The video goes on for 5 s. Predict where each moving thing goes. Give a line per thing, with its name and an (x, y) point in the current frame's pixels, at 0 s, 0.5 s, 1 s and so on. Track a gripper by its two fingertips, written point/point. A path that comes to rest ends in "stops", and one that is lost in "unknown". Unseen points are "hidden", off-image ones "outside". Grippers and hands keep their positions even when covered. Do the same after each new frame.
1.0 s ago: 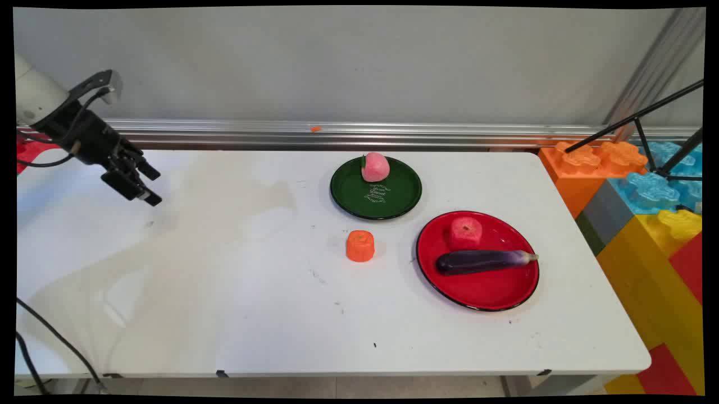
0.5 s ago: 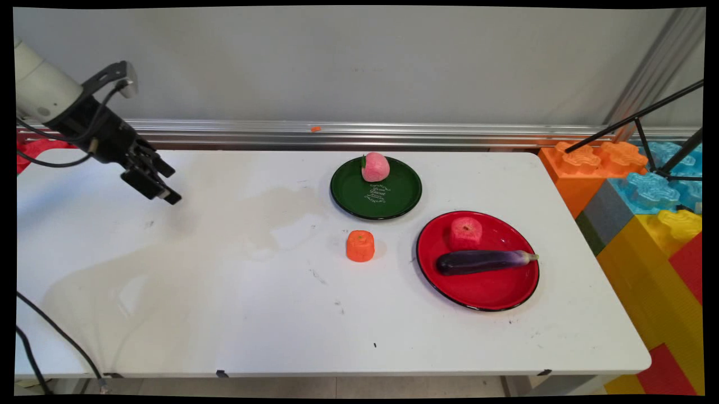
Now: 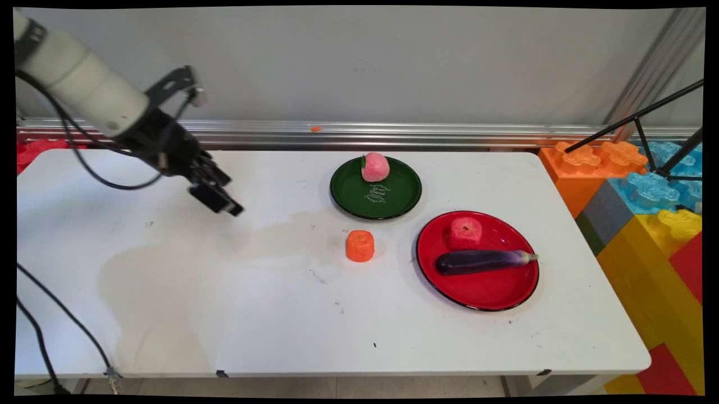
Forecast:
black two-finger gripper: (239, 211)/(228, 182) (318, 234)/(306, 206) (391, 254)/(379, 228) (431, 270)/(420, 239) (452, 279)/(442, 247) (461, 281)/(451, 250) (463, 279)/(453, 249) (465, 279)/(455, 250) (465, 278)/(457, 252) (463, 274)/(458, 257) (468, 270)/(463, 255)

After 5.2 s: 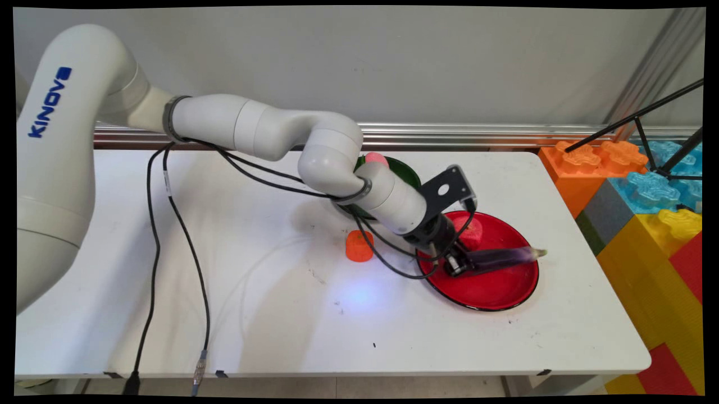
purple eggplant: (492, 260) (507, 239) (474, 237) (437, 235) (398, 244) (356, 261) (328, 273) (324, 277) (319, 282) (324, 283) (328, 284)
black two-finger gripper: (471, 268)/(466, 254) (482, 250)/(478, 236) (445, 246)/(441, 231) (404, 242)/(402, 227) (365, 249)/(364, 233) (328, 264)/(329, 248) (304, 276)/(306, 259) (299, 280)/(303, 263) (294, 285)/(300, 267) (299, 289)/(306, 265) (303, 293)/(312, 262)

